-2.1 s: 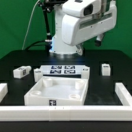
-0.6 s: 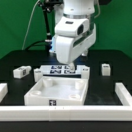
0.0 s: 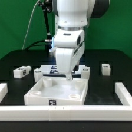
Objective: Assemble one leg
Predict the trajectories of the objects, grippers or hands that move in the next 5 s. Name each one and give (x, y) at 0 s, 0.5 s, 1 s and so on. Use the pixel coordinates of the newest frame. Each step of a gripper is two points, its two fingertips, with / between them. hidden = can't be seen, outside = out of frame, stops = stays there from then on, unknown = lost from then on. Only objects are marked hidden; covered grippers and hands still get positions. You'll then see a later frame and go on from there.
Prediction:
white square tabletop: (59, 91) (59, 91) (59, 91) (57, 92) (58, 92) (65, 94) (73, 95) (82, 96) (92, 96) (93, 96) (93, 96)
gripper: (69, 80)/(74, 72) (66, 88)/(71, 79) (67, 87)/(70, 80) (68, 84)/(69, 83) (68, 84)/(69, 83) (76, 86)/(76, 85) (76, 86)/(76, 85) (86, 86)/(86, 86) (95, 87)/(95, 86) (95, 87)/(95, 86) (95, 91)/(94, 82)

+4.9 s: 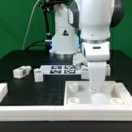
gripper: (95, 90)/(94, 83) (95, 91)/(93, 82) (97, 74)/(98, 67) (95, 72)/(100, 65) (94, 72)/(108, 68) (99, 71)/(117, 69) (99, 70)/(117, 70) (99, 70)/(116, 70) (99, 69)/(115, 68) stops

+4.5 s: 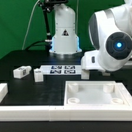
white table leg: (106, 70) (106, 69) (106, 69) (106, 69) (107, 65) (108, 63) (109, 64) (111, 66) (113, 59) (111, 62) (110, 64)
gripper: (98, 69)/(114, 68) (99, 69)/(115, 69) (103, 69)/(110, 69) (103, 69)/(110, 68) (103, 62)/(110, 61) (105, 63)/(113, 63) (105, 63)/(113, 62) (106, 63)/(115, 62) (108, 56)/(117, 55) (107, 59)/(116, 58) (104, 62)/(113, 61)

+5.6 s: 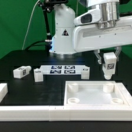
white table leg: (109, 65) (111, 70) (116, 75) (115, 76) (118, 80) (119, 87) stops
gripper: (104, 63)/(113, 62) (106, 69)/(116, 67) (109, 73)/(120, 71) (107, 75)/(117, 73) (111, 78)/(121, 76) (112, 84)/(123, 82) (112, 85)/(122, 83) (112, 84)/(123, 83) (105, 85)/(129, 82) (105, 81)/(130, 78) (103, 75)/(128, 72)

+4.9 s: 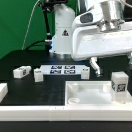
white table leg: (119, 87) (119, 87) (119, 87) (119, 87) (119, 87) (119, 87) (118, 87) (117, 87) (116, 87) (118, 87) (120, 86)
gripper: (103, 75)/(128, 72) (107, 75)/(131, 70) (109, 74)/outside (110, 78)/outside (111, 80)/outside (104, 85)/(128, 82) (102, 86)/(126, 82) (109, 85)/(120, 83) (111, 83)/(122, 83) (117, 82)/(126, 84) (122, 82)/(129, 85)

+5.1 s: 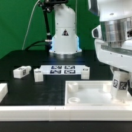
gripper: (121, 81)/(130, 85) (112, 83)/outside (107, 83)/outside (108, 84)/outside (114, 83)/(125, 82) (114, 83)/(125, 82) (113, 83)/(124, 83) (117, 82)/(125, 85) (115, 81)/(130, 85) (110, 84)/outside (110, 84)/outside

